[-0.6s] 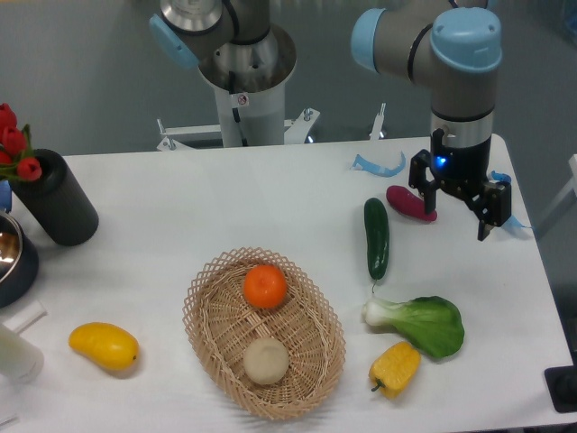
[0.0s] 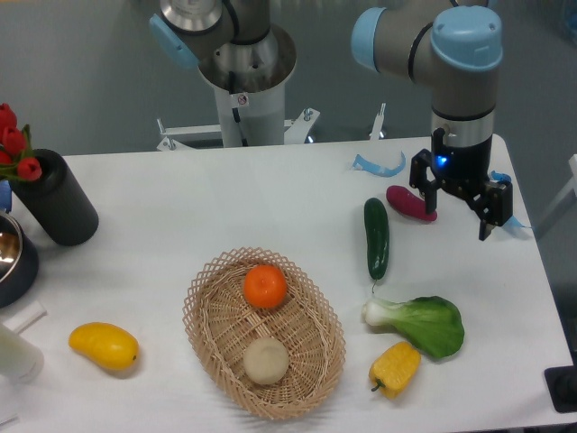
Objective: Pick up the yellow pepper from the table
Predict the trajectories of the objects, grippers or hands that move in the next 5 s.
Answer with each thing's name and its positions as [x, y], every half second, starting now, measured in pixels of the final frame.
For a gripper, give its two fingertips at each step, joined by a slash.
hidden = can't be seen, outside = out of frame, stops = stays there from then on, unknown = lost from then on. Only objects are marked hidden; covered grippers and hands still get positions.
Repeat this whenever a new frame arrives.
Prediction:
yellow pepper: [395, 369] [395, 369] [395, 369] [395, 369] [395, 369] [395, 369] [395, 369] [395, 369] [392, 369] [400, 366] [408, 356]
gripper: [483, 235]/[433, 212] [475, 247]/[425, 225] [460, 293]/[409, 270] [465, 326]/[414, 303] [450, 351]/[402, 326] [434, 364]/[387, 338] [420, 370]/[374, 343] [419, 374]/[373, 347] [412, 373]/[377, 352] [414, 372]/[391, 358] [431, 357]/[406, 349]

